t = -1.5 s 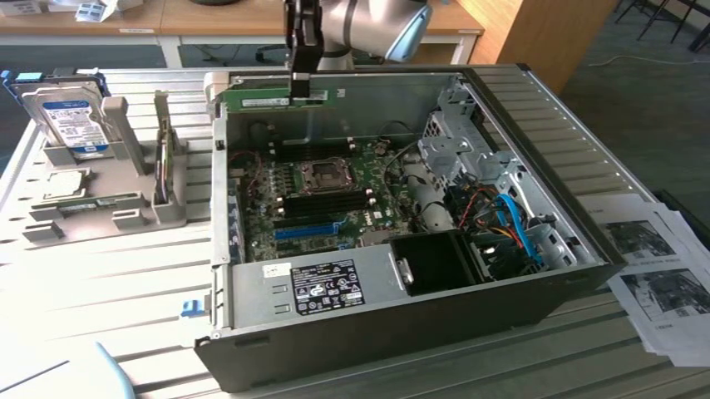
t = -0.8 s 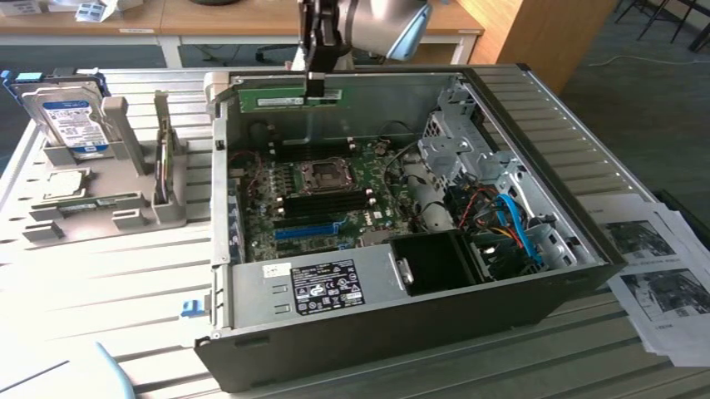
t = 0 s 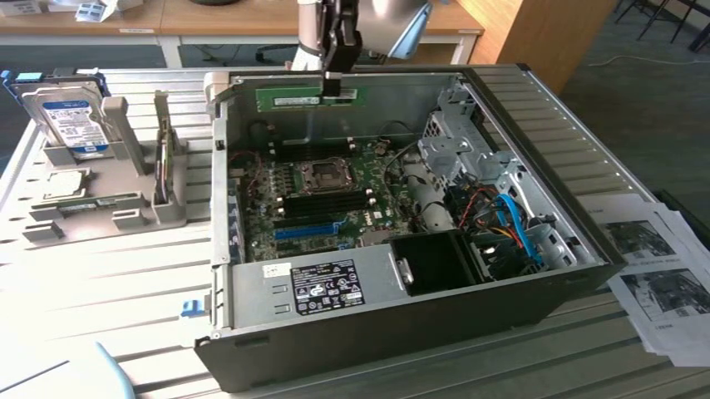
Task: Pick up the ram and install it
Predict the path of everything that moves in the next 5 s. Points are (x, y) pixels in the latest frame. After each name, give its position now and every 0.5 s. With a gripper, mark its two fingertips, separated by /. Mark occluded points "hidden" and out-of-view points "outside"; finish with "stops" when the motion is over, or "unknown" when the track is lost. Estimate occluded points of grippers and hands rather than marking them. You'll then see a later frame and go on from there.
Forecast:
green RAM stick: (311, 99) (313, 99) (316, 99) (320, 98) (320, 98) (322, 98) (324, 98) (324, 102) (324, 105) (324, 109) (324, 112)
black robot gripper: (331, 96)/(331, 93) (333, 96)/(333, 93) (336, 96)/(336, 93) (340, 95)/(340, 92) (340, 95)/(340, 92) (342, 95)/(342, 92) (344, 96)/(344, 93) (344, 100)/(344, 96) (343, 103)/(343, 100) (343, 107)/(343, 104) (343, 110)/(343, 107)

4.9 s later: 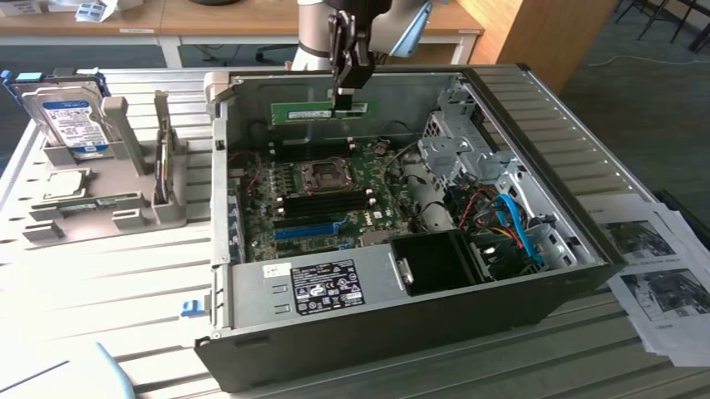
green RAM stick: (324, 112) (324, 114) (323, 116) (323, 117) (323, 119) (324, 120) (324, 121) (324, 122) (324, 125) (324, 128) (324, 133)
black robot gripper: (343, 110)/(343, 106) (342, 112)/(342, 109) (342, 114)/(342, 111) (342, 116)/(342, 113) (342, 118)/(342, 115) (343, 119)/(343, 116) (343, 120)/(343, 117) (343, 121)/(343, 117) (343, 124)/(343, 120) (343, 127)/(343, 124) (342, 132)/(342, 128)

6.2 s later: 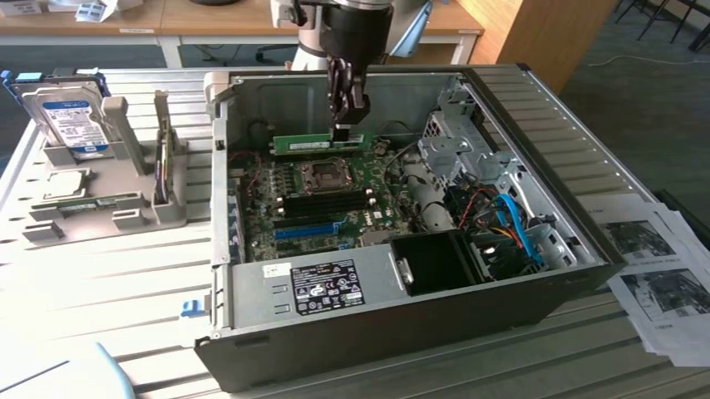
green RAM stick: (323, 143) (323, 147) (323, 151) (322, 155) (321, 158) (321, 162) (321, 165) (321, 169) (321, 173) (321, 176) (321, 178)
black robot gripper: (341, 142)/(341, 139) (340, 146)/(340, 143) (339, 150)/(339, 146) (339, 154)/(339, 150) (339, 157)/(339, 154) (338, 161)/(338, 157) (338, 164)/(338, 161) (337, 168)/(337, 165) (337, 171)/(337, 168) (337, 175)/(337, 171) (337, 177)/(337, 174)

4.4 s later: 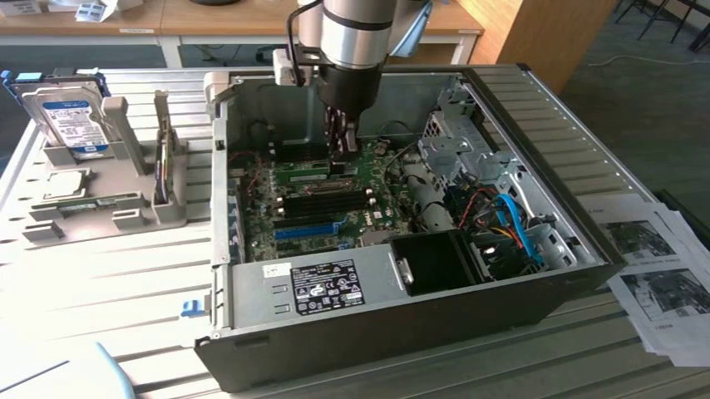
green RAM stick: (321, 175) (321, 178) (322, 179) (325, 178) (326, 179) (327, 181) (327, 184) (327, 184) (327, 186) (326, 190) (326, 194)
black robot gripper: (337, 174)/(337, 171) (337, 177)/(337, 173) (338, 178)/(338, 175) (341, 177)/(341, 174) (341, 178)/(341, 175) (342, 180)/(342, 176) (343, 182)/(343, 178) (343, 183)/(343, 180) (344, 185)/(344, 181) (342, 189)/(342, 186) (342, 193)/(342, 190)

